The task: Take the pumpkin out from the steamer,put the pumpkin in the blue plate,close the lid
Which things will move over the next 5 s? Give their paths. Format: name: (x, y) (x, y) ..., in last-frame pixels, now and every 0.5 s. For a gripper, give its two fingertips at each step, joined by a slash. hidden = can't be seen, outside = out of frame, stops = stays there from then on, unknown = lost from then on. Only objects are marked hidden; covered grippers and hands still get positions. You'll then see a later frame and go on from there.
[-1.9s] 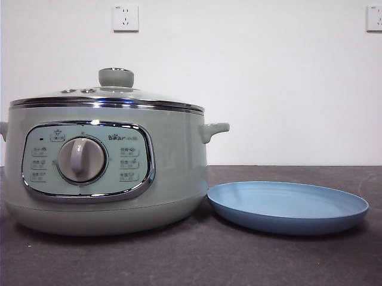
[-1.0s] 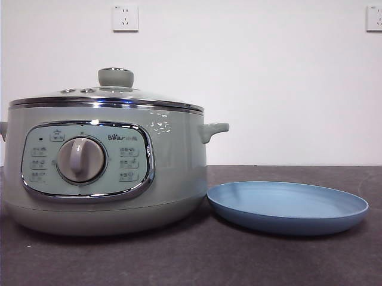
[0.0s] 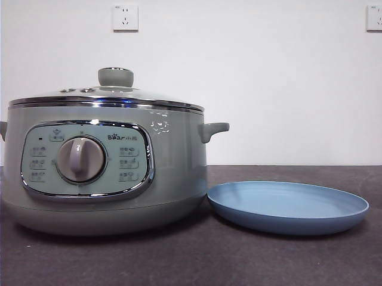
glass steamer lid with knob: (107, 94) (107, 94) (107, 94) (107, 94) (107, 94) (101, 64) hidden hidden hidden hidden hidden
left gripper: outside (54, 4)/(90, 1) (86, 67)/(127, 41) (100, 87)/(140, 77) (102, 86)/(136, 79) (96, 51)/(126, 47) outside outside outside outside outside
right gripper: outside outside outside outside outside outside outside (137, 0)/(181, 7) (83, 55)/(140, 69) (76, 140)/(135, 148) (121, 64)/(179, 69)

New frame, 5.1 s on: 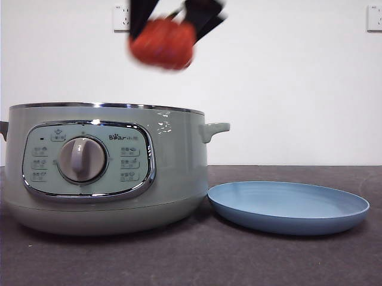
glass steamer lid with knob: hidden hidden hidden hidden hidden (88, 19) (101, 60) (106, 87) (108, 90) (102, 90) (106, 94)
small orange pumpkin: (162, 43) hidden (325, 119) (294, 179) (284, 191) stops
left gripper: outside outside outside outside outside outside (98, 42)/(129, 40) (103, 77)/(134, 73) (105, 81)/(136, 77) (100, 83)/(132, 80) (102, 87)/(133, 83)
right gripper: (133, 39)/(190, 44) outside (290, 118)/(355, 116) (261, 179)/(322, 174) (255, 187)/(314, 188) (276, 83)/(332, 98) (301, 13)/(354, 34) (313, 0)/(364, 17) stops

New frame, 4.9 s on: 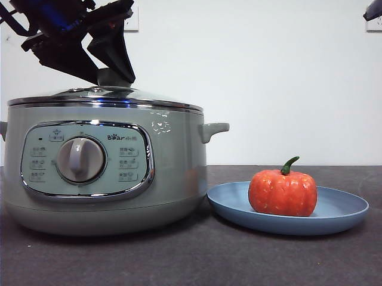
left gripper: (102, 86)/(133, 82) (99, 88)/(135, 85) outside (59, 27)/(90, 0) (59, 27)/(90, 0) outside outside outside outside outside outside

